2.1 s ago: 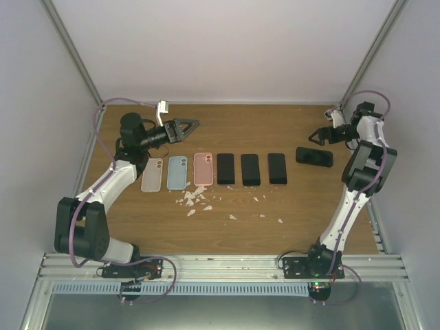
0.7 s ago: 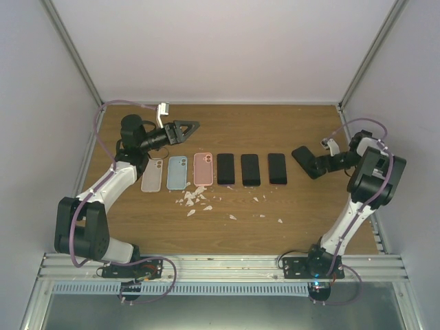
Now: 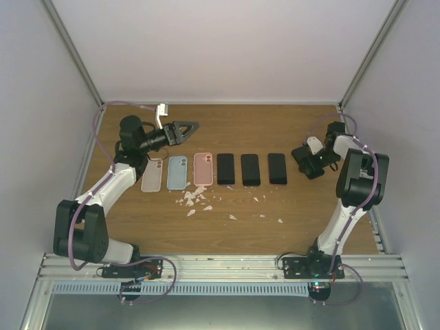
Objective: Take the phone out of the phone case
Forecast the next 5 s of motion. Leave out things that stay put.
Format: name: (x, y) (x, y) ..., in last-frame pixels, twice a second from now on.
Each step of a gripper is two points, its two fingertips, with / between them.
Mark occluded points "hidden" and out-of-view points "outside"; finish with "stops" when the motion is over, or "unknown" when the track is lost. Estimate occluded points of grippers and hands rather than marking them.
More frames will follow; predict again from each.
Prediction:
black smartphone: (308, 162) (308, 162) (307, 157) (294, 142) (253, 131) (232, 135) (225, 139) (223, 140) (222, 148) (225, 160) (229, 168)
black phone case: (308, 162) (308, 162) (307, 157) (294, 142) (253, 131) (232, 135) (225, 139) (223, 140) (222, 148) (225, 160) (229, 168)
robot's left gripper: (191, 126)/(198, 125) (189, 126)/(197, 125) (187, 128)/(196, 126) (186, 129)/(195, 126) (194, 130)/(203, 128) (204, 132)/(212, 132) (208, 134)/(214, 133) (210, 133)/(212, 133) (207, 140)/(208, 140) (211, 150)/(212, 151) (219, 158)/(219, 159)
robot's right gripper: (300, 171)/(318, 163) (302, 166)/(316, 160) (301, 164)/(316, 158) (289, 146)/(303, 139) (248, 139)/(261, 127) (229, 145)/(242, 130) (220, 148)/(233, 132) (220, 149)/(233, 133) (222, 152)/(235, 130) (231, 166)/(237, 148) (230, 166)/(232, 156)

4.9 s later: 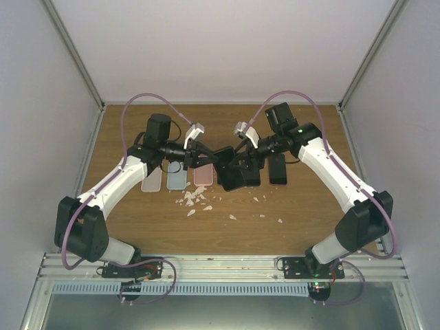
black smartphone: (229, 168) (230, 168) (231, 156) (241, 130) (240, 130) (241, 131) (241, 131) (240, 132) (240, 131) (239, 129) (237, 135)
black phone case: (229, 168) (230, 168) (231, 156) (241, 130) (240, 130) (241, 131) (241, 131) (240, 132) (240, 131) (239, 129) (237, 135)
robot's left gripper: (217, 157)/(218, 159) (220, 157)/(220, 159) (219, 145)/(221, 153) (216, 146)/(218, 152) (219, 149)/(220, 155) (220, 149)/(222, 155) (220, 149)/(222, 155) (221, 148)/(222, 154) (220, 147)/(222, 152) (220, 146)/(222, 150) (220, 151)/(222, 154)
robot's right gripper: (230, 166)/(233, 155) (230, 163)/(231, 161) (234, 150)/(234, 148) (245, 123)/(245, 122) (245, 123)/(245, 122) (245, 124)/(245, 123) (245, 124)/(245, 124) (245, 125)/(245, 124) (245, 124)/(244, 123) (243, 123)/(243, 122) (240, 128)/(240, 127)

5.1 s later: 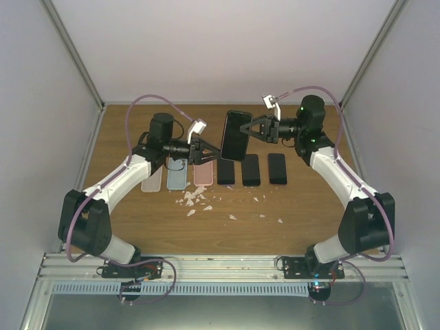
black smartphone: (236, 136) (233, 139) (229, 142) (226, 146) (224, 148) (223, 144) (220, 142) (216, 143) (213, 143) (214, 142) (216, 141)
black phone case: (236, 136) (233, 139) (229, 142) (226, 146) (224, 148) (223, 144) (220, 142) (216, 143) stops
robot's left gripper: (219, 151)/(222, 154) (221, 144)/(222, 147) (223, 139)/(223, 141) (222, 144)/(221, 145) (221, 147)/(221, 147) (219, 141)/(219, 141) (213, 144)/(213, 143) stops
robot's right gripper: (240, 129)/(239, 129) (235, 132)/(235, 132) (234, 134)/(233, 134) (229, 140)/(229, 139) (229, 141)/(229, 141) (239, 133)/(240, 133) (223, 148)/(232, 134) (212, 160)/(221, 142) (211, 155)/(218, 140) (212, 153)/(217, 141) (215, 152)/(218, 142)

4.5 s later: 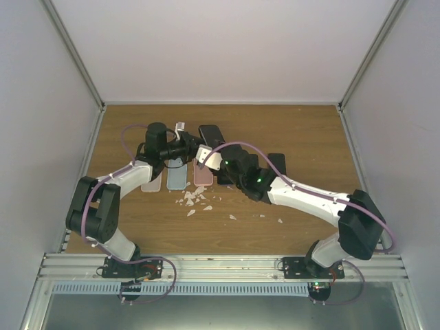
black smartphone: (214, 142) (216, 141) (217, 139) (217, 138) (222, 139) (250, 139) (289, 146) (309, 161) (307, 169) (306, 172) (305, 173)
robot's right gripper: (212, 153)/(217, 140) (215, 152)/(218, 142) (216, 145)/(218, 139) (218, 138)/(219, 137) (220, 134)/(220, 132) (237, 126)/(238, 124) (283, 140)/(284, 138) (304, 160)/(305, 159) (305, 163)/(306, 162) (304, 170)/(305, 168) (303, 180)/(304, 175)

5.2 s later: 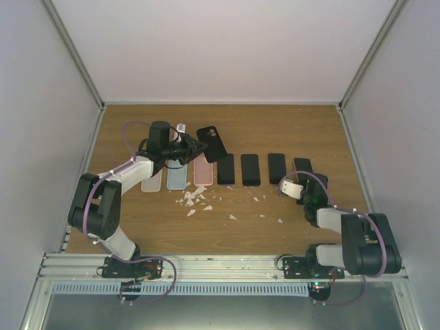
black phone case: (212, 144) (212, 145) (212, 145) (212, 145) (210, 144) (180, 140) (141, 144) (127, 164) (124, 172) stops
robot's left gripper: (206, 148)/(207, 146) (206, 148)/(207, 147) (206, 148)/(207, 147) (207, 149)/(207, 147) (205, 147)/(205, 146) (186, 138)/(187, 137) (139, 143)/(141, 142) (122, 163)/(123, 163) (119, 172)/(120, 172) (116, 175)/(119, 175) (108, 172)/(120, 170)
robot's right gripper: (302, 184)/(303, 178) (301, 186)/(303, 177) (301, 181)/(303, 171) (299, 186)/(303, 168) (295, 184)/(303, 160) (286, 162)/(300, 141) (278, 159)/(293, 140) (275, 160)/(290, 142) (275, 161)/(290, 143) stops

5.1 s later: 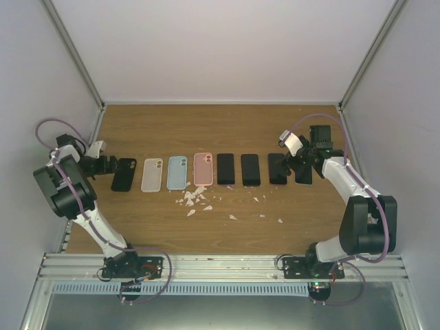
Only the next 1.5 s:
robot's left gripper: (103, 170)/(122, 167) (115, 124)/(136, 128) (168, 112)/(188, 123) (168, 128)/(189, 137)
robot's right gripper: (275, 164)/(291, 146) (279, 131)/(296, 110) (266, 120)/(284, 100) (256, 143)/(273, 125)

